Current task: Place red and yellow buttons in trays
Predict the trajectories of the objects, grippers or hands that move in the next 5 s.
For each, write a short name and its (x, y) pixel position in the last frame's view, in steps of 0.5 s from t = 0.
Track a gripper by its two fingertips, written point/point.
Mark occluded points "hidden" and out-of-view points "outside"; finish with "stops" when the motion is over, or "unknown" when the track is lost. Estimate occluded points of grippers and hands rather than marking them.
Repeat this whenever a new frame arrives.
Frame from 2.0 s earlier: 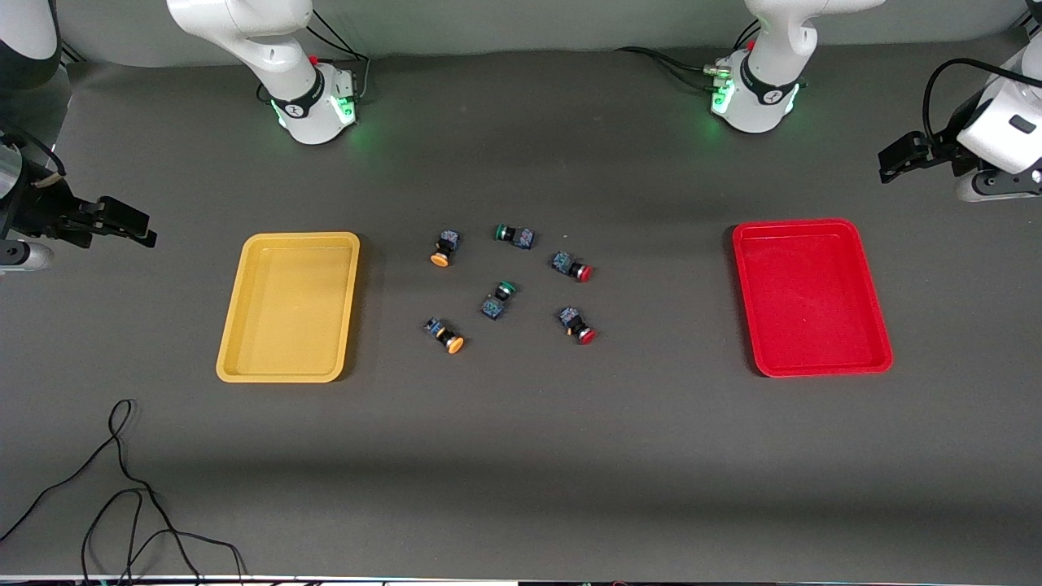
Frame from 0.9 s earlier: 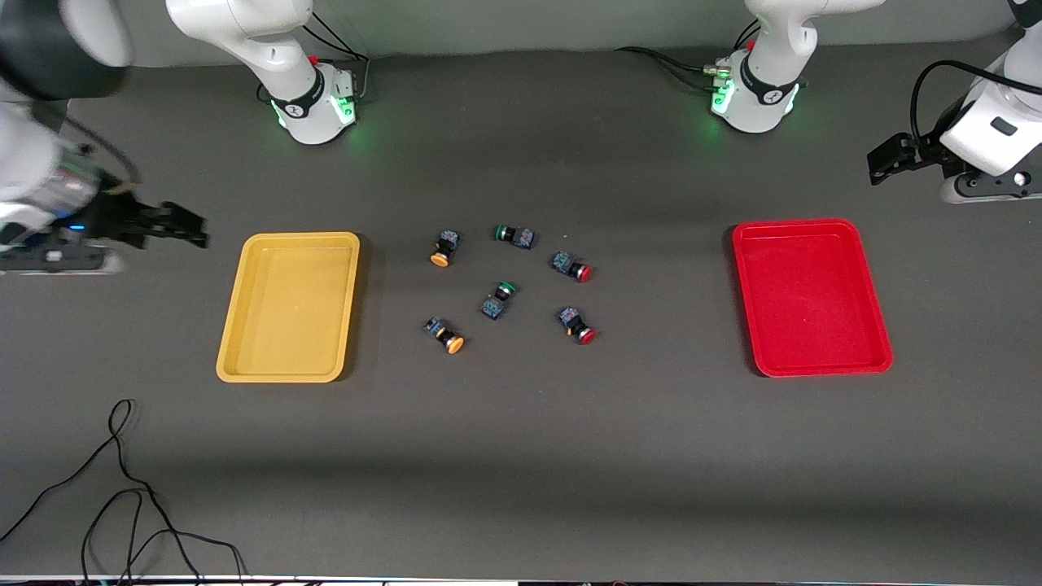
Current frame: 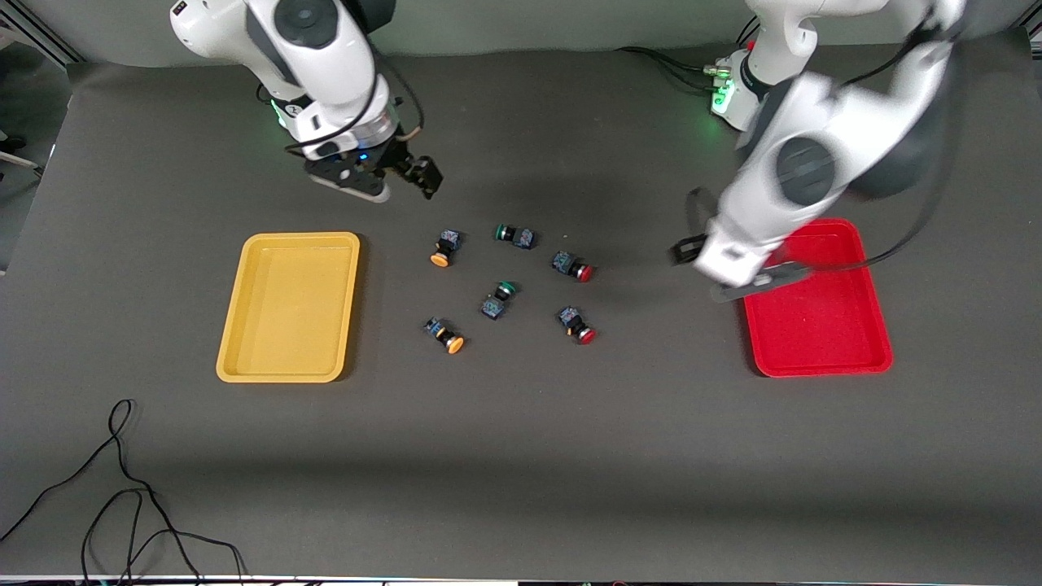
yellow push button: (445, 247) (445, 247) (445, 247) (445, 247) (446, 249) (445, 251) (385, 260) (326, 269) (260, 292) (239, 301) (261, 301)
red push button: (571, 265) (571, 265) hidden hidden hidden hidden hidden (790, 270) (791, 274) hidden (791, 277)
robot's left gripper: (683, 260)/(733, 245) (587, 283)/(620, 255) (564, 283)/(591, 254) (554, 271)/(575, 250) (561, 264)/(575, 252) (678, 244)/(699, 234) (794, 255)/(816, 248) (779, 259)/(799, 253) (780, 265)/(810, 256) (729, 286)/(776, 269) (579, 322)/(618, 296)
robot's right gripper: (384, 179)/(429, 195) (398, 189)/(440, 204) (426, 220)/(463, 235) (430, 236)/(464, 250) (439, 243)/(456, 250) (441, 243)/(457, 250) (411, 217)/(431, 225) (326, 257)/(348, 261) (221, 289)/(242, 290) (228, 298)/(248, 298) (254, 299)/(271, 299)

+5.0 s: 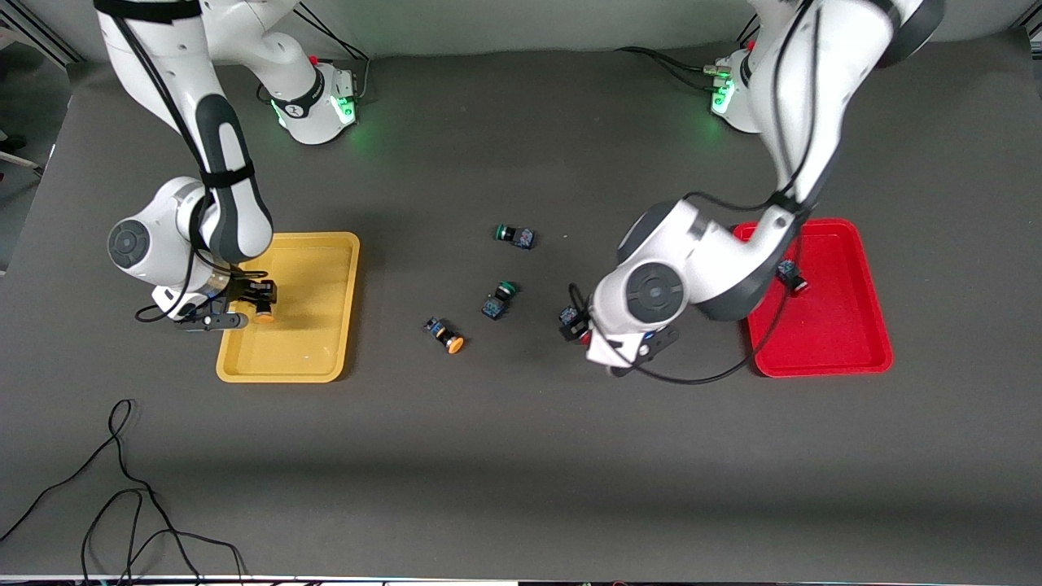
yellow push button: (445, 335) (445, 335) (445, 335) (445, 335) (445, 335) (445, 335) (445, 335) (446, 335) (446, 332) (434, 323) (348, 321)
red push button: (576, 324) (576, 324) hidden hidden (712, 280) (827, 285) (835, 304) stops
robot's left gripper: (575, 327)/(614, 301) (571, 347)/(606, 324) (566, 336)/(590, 319) (583, 328)/(597, 319) (709, 293)/(728, 285) (821, 296)/(840, 293) (829, 310)/(847, 309) (819, 314)/(858, 313) (859, 289)/(921, 287) (868, 269)/(939, 267) (874, 264)/(943, 260)
robot's right gripper: (255, 300)/(272, 299) (246, 309)/(279, 307) (201, 311)/(246, 308) (232, 316)/(282, 315) (347, 316)/(394, 308) (407, 340)/(448, 317) (417, 349)/(452, 323) (425, 346)/(453, 325) (435, 336)/(448, 328) (426, 319)/(442, 315) (343, 319)/(360, 319)

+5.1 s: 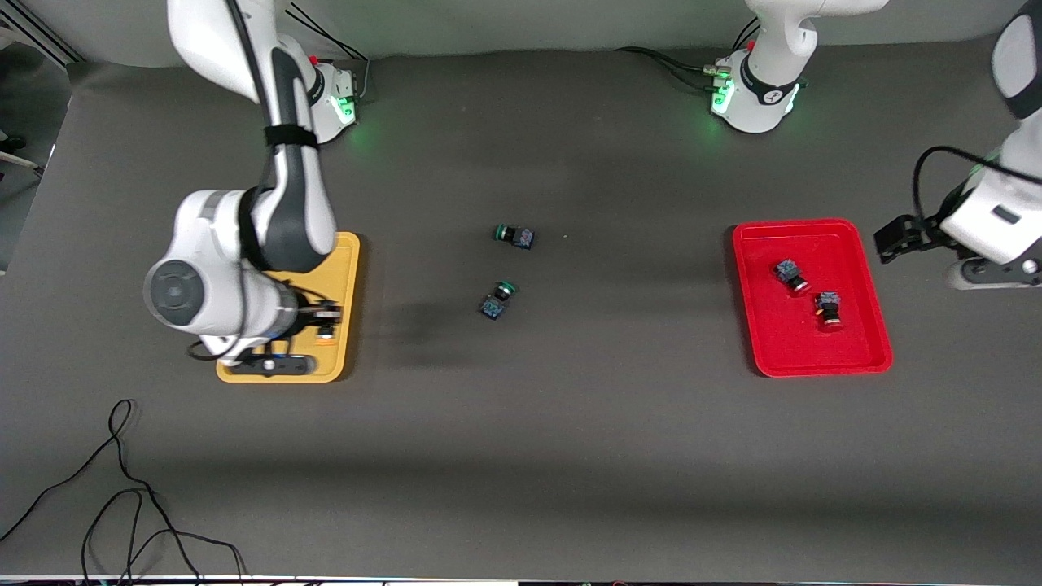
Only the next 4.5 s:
robot's left gripper: (884, 257)/(955, 253) (900, 247)/(971, 242) (895, 242)/(966, 237) (894, 220)/(965, 216) (896, 215)/(969, 214) (893, 218)/(965, 217) (887, 221)/(958, 221) stops
robot's right gripper: (320, 320)/(336, 320) (289, 318)/(303, 318) (296, 314)/(324, 314) (256, 323)/(301, 324) (216, 310)/(267, 311) (164, 298)/(223, 296) (95, 283)/(153, 282) (91, 276)/(146, 278) stops

